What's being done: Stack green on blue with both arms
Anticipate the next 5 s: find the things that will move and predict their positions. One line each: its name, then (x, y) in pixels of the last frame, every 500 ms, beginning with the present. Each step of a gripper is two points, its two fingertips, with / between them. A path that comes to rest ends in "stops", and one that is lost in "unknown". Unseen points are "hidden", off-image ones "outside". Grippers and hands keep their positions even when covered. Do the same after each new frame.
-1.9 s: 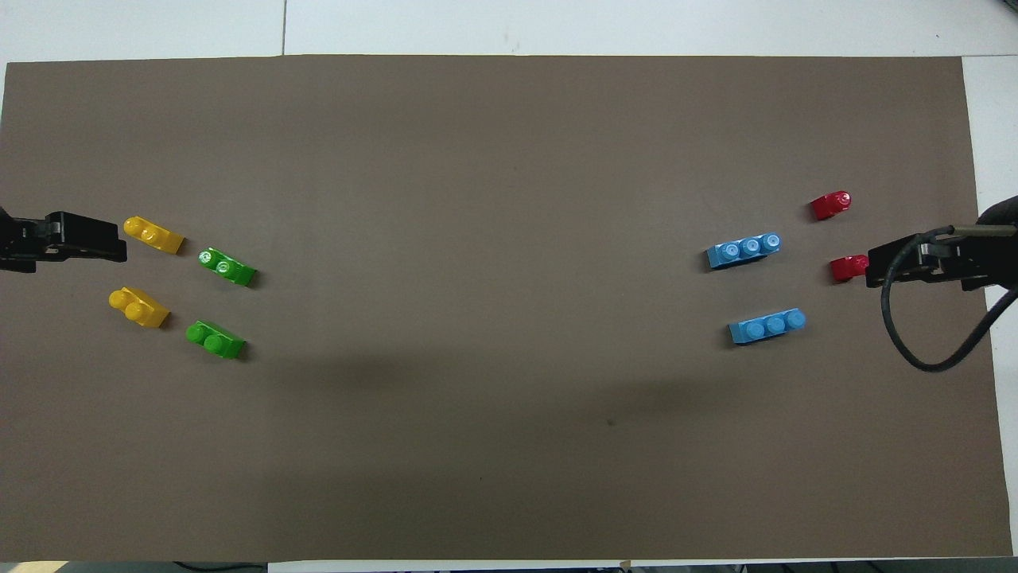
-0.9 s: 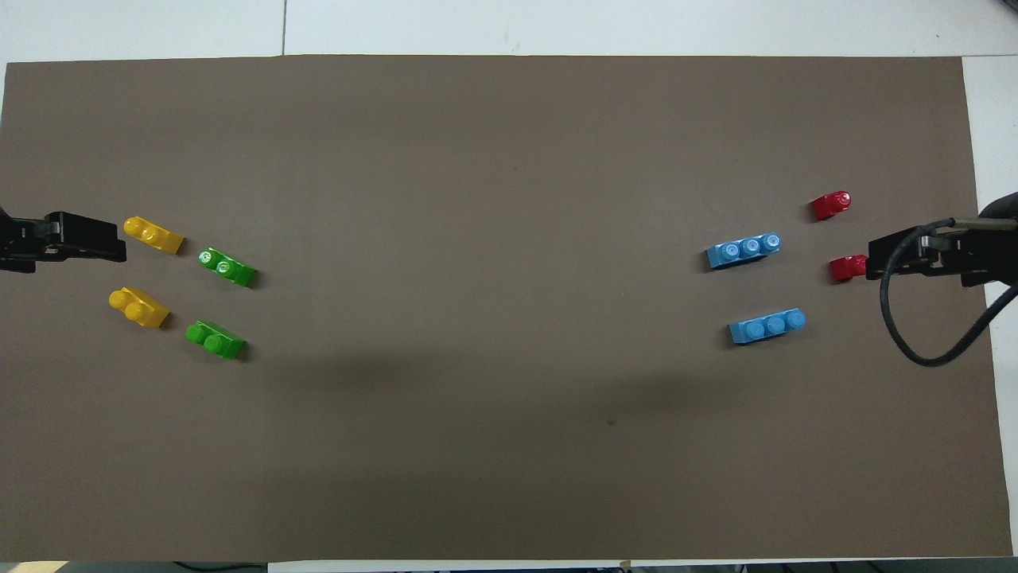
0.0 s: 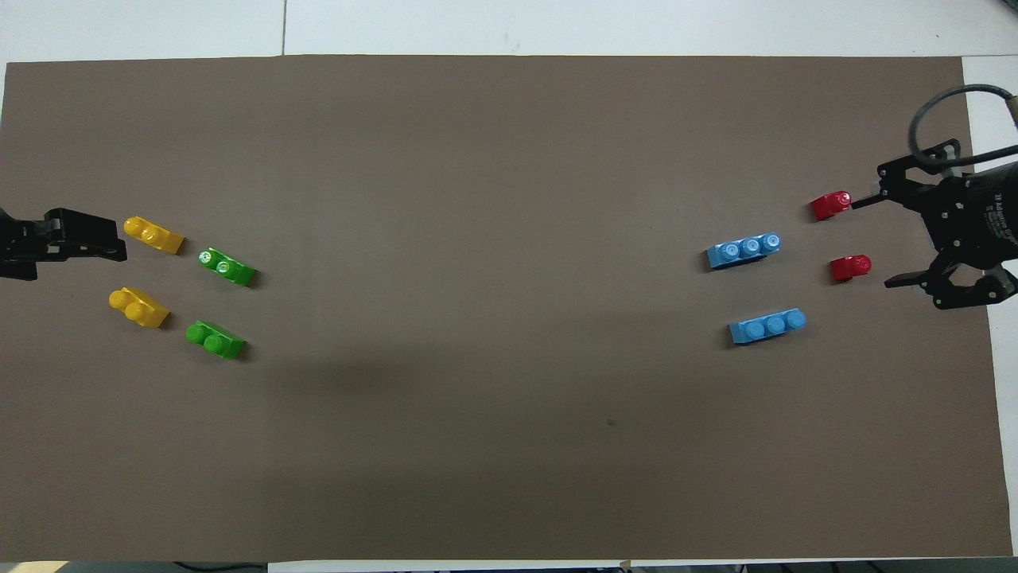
green toy brick: (227, 266) (227, 266) (227, 266) (227, 266) (227, 266) (227, 266) (227, 266) (227, 266) (227, 265) (226, 255) (233, 230)
long blue toy brick: (743, 250) (743, 250) (743, 250) (743, 250) (743, 250) (743, 250) (743, 250) (743, 249) (739, 243) (695, 230) (552, 229)
robot's left gripper: (115, 249)/(30, 268) (132, 256)/(63, 302) (161, 260)/(114, 316) (186, 247)/(155, 304) (196, 241)/(168, 296) (208, 228)/(181, 280) (217, 229)/(193, 280) (223, 233)/(201, 284) (225, 250)/(216, 271) (221, 241)/(213, 260) (225, 216)/(220, 239)
robot's right gripper: (891, 278)/(860, 206) (859, 258)/(849, 187) (816, 245)/(809, 186) (802, 247)/(790, 192) (781, 246)/(771, 194) (770, 259)/(758, 209) (766, 261)/(754, 212) (765, 264)/(753, 217) (757, 250)/(751, 230) (729, 225)/(723, 204) (570, 240)/(568, 217)

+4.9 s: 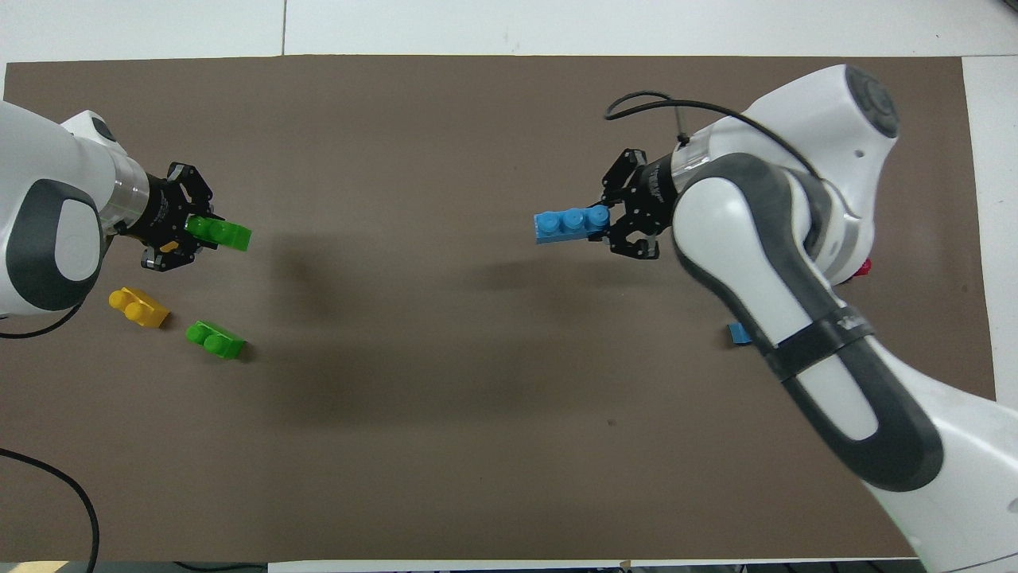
green toy brick: (219, 232) (303, 229) (382, 246) (434, 265) (460, 281) (474, 286) (482, 287) stops
long blue toy brick: (571, 223) (495, 259) (492, 283) (496, 290) stops
robot's left gripper: (215, 220)/(209, 242) (302, 219)/(300, 243) (365, 231)/(366, 256) (423, 255)/(424, 279) (451, 276)/(453, 299) (465, 277)/(466, 299) (469, 271)/(469, 292) (473, 273)/(472, 294) (471, 269)/(469, 298) (434, 233)/(429, 294) (335, 202)/(321, 268)
robot's right gripper: (594, 236)/(591, 213) (515, 274)/(515, 252) (511, 296)/(511, 276) (518, 302)/(519, 282) (518, 302)/(519, 282) (518, 302)/(519, 282) (518, 301)/(519, 281) (518, 301)/(519, 281) (518, 302)/(519, 282) (518, 309)/(520, 279) (547, 297)/(552, 242)

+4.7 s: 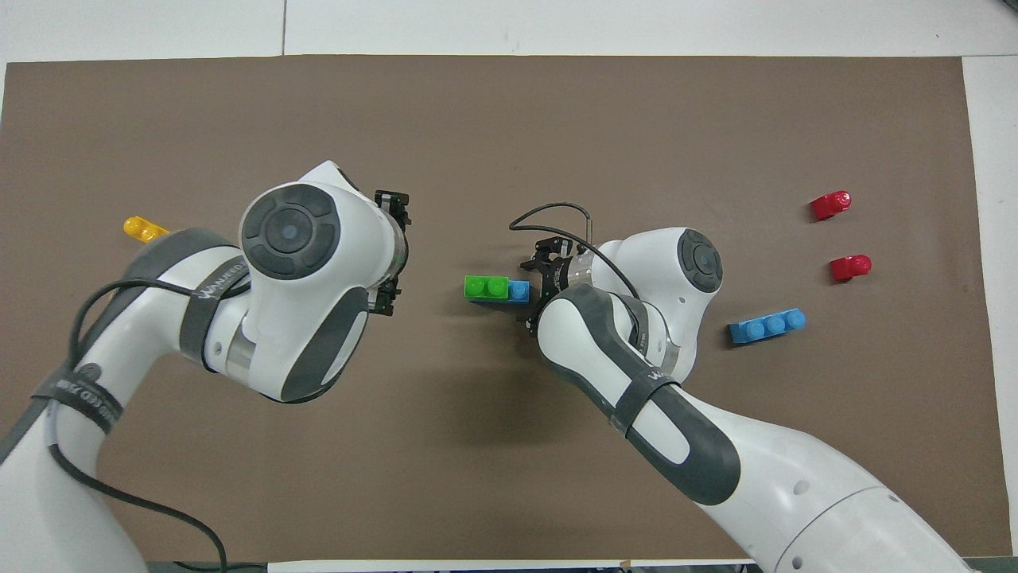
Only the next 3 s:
robot's left gripper: (398, 220)/(390, 284) (286, 186)/(266, 252) (174, 208)/(114, 254) (146, 234)/(66, 250) (131, 245)/(46, 256) (137, 247)/(55, 261) (124, 241)/(40, 256)
robot's right gripper: (523, 315)/(527, 267) (603, 274)/(601, 215) (721, 237)/(684, 185) (853, 216)/(787, 191) (952, 252)/(864, 242) (994, 243)/(903, 248) (995, 243)/(903, 249)

